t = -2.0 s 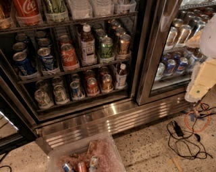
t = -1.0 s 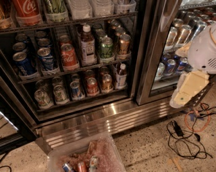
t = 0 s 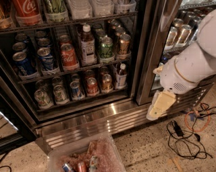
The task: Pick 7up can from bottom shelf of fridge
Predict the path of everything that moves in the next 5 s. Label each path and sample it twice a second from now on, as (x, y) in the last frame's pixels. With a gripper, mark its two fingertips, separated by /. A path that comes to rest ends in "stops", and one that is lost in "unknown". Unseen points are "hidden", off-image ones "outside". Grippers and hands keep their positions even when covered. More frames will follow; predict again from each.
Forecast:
robot gripper: (150, 118)/(153, 71) (143, 122)/(146, 78) (139, 125)/(142, 81) (147, 121)/(150, 74) (153, 118)/(156, 67) (151, 118)/(154, 67) (143, 121)/(146, 74) (136, 124)/(140, 82) (129, 126)/(133, 86) (123, 127)/(127, 87) (117, 127)/(122, 89)

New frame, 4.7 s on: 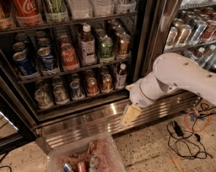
robot gripper: (121, 127)/(126, 87) (115, 128)/(119, 90) (109, 129)/(113, 92) (102, 130)/(108, 96) (96, 131)/(102, 99) (92, 131)/(100, 100) (88, 132)/(98, 102) (85, 131)/(96, 102) (84, 130)/(95, 101) (80, 129)/(94, 101) (74, 130)/(88, 101)

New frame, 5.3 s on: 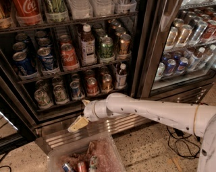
robot gripper: (69, 130)/(82, 101) (65, 130)/(77, 101) (61, 130)/(72, 100) (59, 129)/(71, 100) (57, 128)/(70, 99) (54, 126)/(68, 98) (52, 125)/(66, 96) (51, 124)/(66, 96) (50, 122)/(66, 95) (50, 121)/(69, 94) (50, 121)/(70, 94)

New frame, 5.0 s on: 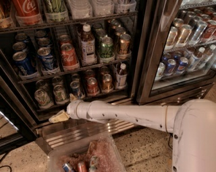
robot gripper: (50, 121)/(70, 94) (49, 119)/(69, 93) (48, 117)/(68, 91) (47, 115)/(66, 89) (45, 110)/(65, 86) (43, 105)/(65, 87) (51, 99)/(62, 88) (51, 99)/(63, 88) (53, 98)/(64, 88) stops

